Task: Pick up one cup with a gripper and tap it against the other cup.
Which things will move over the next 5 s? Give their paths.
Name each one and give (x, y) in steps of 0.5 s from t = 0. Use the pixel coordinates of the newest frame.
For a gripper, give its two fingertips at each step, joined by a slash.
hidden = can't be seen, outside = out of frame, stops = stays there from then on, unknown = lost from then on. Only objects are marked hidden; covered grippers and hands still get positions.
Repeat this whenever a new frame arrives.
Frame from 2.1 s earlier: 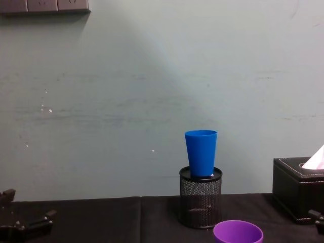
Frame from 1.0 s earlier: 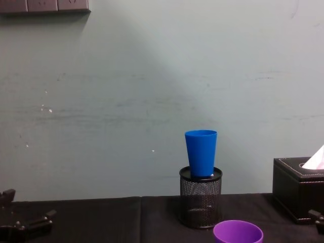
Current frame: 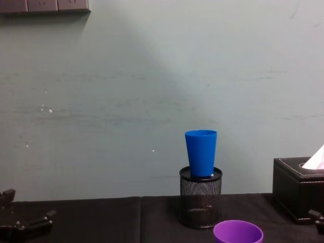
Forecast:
purple plastic cup: (237, 242) (237, 242) (237, 242) (237, 242) (237, 242) (237, 242) (237, 242) (237, 242) (238, 242) (238, 242) (236, 234)
right gripper: (311, 214)/(323, 202) (311, 208)/(323, 197) (311, 203)/(323, 191) (290, 217)/(307, 207) (263, 235)/(285, 228) (244, 242)/(270, 234) (230, 242)/(259, 231) (215, 242)/(247, 228) (215, 242)/(244, 231) (217, 240)/(243, 228) (215, 227)/(240, 212)

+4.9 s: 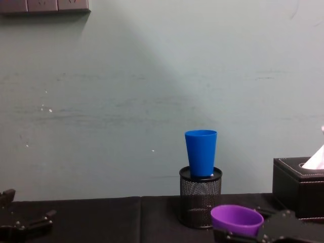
purple plastic cup: (236, 240) (234, 207) (232, 173) (232, 169) stops
right gripper: (215, 234)/(241, 219) (213, 198)/(237, 185) (211, 162)/(236, 151) (210, 158)/(235, 148) stops

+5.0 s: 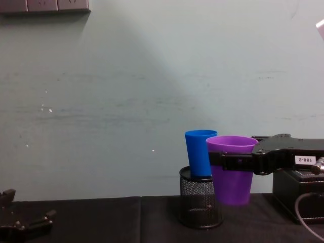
purple plastic cup: (232, 169) (232, 169) (232, 169) (229, 174) (221, 171) (214, 169) (211, 164) (208, 158) (206, 153) stops
right gripper: (210, 158)/(235, 147) (210, 158)/(235, 147) (210, 158)/(235, 147) (207, 164)/(232, 152) (201, 161)/(225, 151) (195, 158)/(219, 150) (193, 154)/(216, 146) (191, 149)/(213, 142) (189, 143)/(211, 137) stops

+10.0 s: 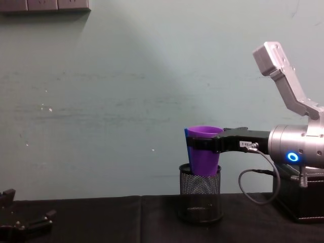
purple plastic cup: (205, 150) (201, 152) (207, 167) (215, 195) (223, 230) (223, 241) (224, 242) stops
right gripper: (188, 141)/(210, 135) (183, 142)/(206, 135) (188, 156)/(212, 146) (195, 187)/(220, 174) (203, 226)/(227, 210) (202, 239)/(227, 222) (204, 242)/(228, 226) (202, 241)/(228, 219) (200, 239)/(227, 213) (221, 223)/(254, 203) (243, 207)/(280, 192)

